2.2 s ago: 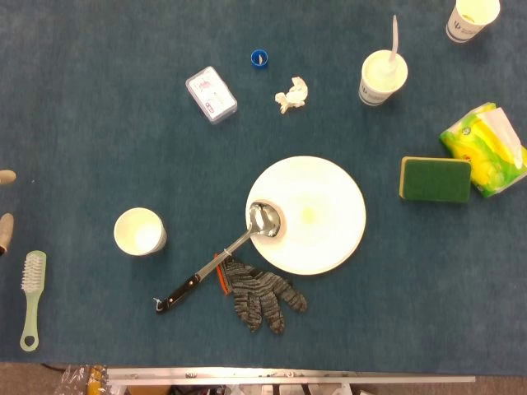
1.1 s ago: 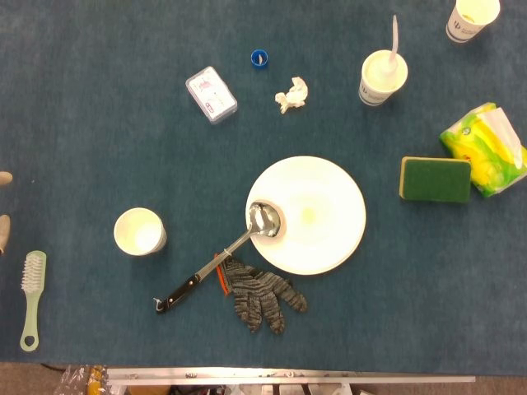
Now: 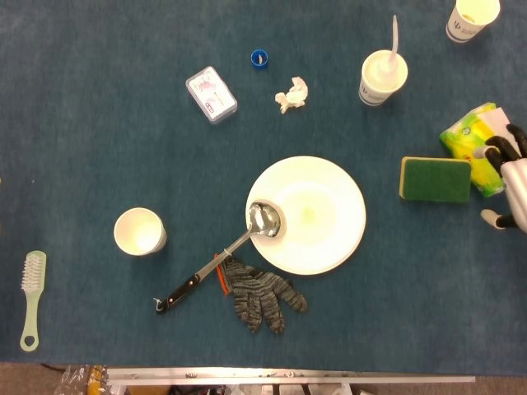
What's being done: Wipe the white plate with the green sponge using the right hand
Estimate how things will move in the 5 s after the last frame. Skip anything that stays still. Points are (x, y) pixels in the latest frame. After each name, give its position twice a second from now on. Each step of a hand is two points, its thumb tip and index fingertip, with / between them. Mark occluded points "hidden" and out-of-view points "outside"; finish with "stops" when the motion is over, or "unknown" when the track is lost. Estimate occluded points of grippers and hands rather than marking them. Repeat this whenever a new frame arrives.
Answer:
green sponge: (436, 179) (436, 179) (435, 179) (435, 179) (434, 179) (432, 181) (409, 186) (375, 190) (368, 192) (372, 199) (359, 200)
right robot hand: (484, 214)/(476, 153) (464, 214)/(452, 156) (462, 212)/(450, 155) (459, 208)/(446, 153) (459, 208)/(445, 153) (451, 206)/(443, 159) (428, 210)/(418, 164) (395, 214)/(382, 168) (391, 213)/(374, 169) (396, 217)/(377, 175) (382, 217)/(362, 177)

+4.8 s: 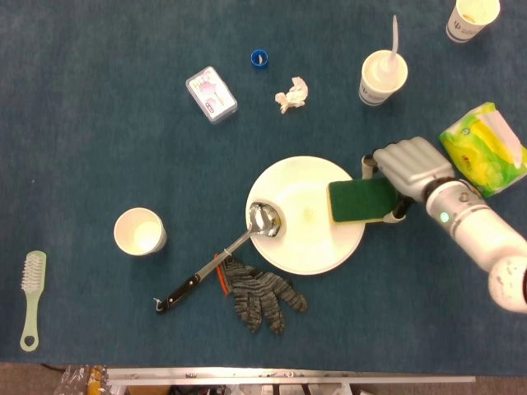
green sponge: (363, 201) (352, 200) (340, 200) (331, 209) (343, 205) (332, 210) (324, 211) (320, 209) (324, 207) stops
metal ladle with black handle: (226, 253) (226, 253) (226, 253) (226, 253) (225, 253) (221, 257) (218, 260) stops
right robot hand: (387, 218)/(366, 177) (375, 216)/(355, 176) (362, 215)/(342, 176) (353, 223)/(333, 185) (365, 220)/(343, 181) (354, 223)/(332, 186) (348, 224)/(325, 186) (344, 222)/(321, 185) (347, 220)/(323, 183) stops

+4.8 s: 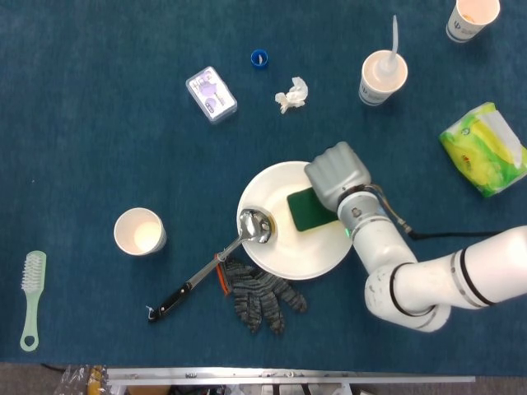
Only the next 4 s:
green sponge: (320, 207) (328, 197) (318, 210) (344, 197) (371, 186) (392, 193) stops
right robot hand: (343, 221)/(319, 184) (351, 211)/(327, 174) (341, 223)/(316, 186) (366, 210)/(342, 173) (395, 203)/(372, 160) (417, 207)/(386, 137) (418, 181)/(394, 97) outside outside

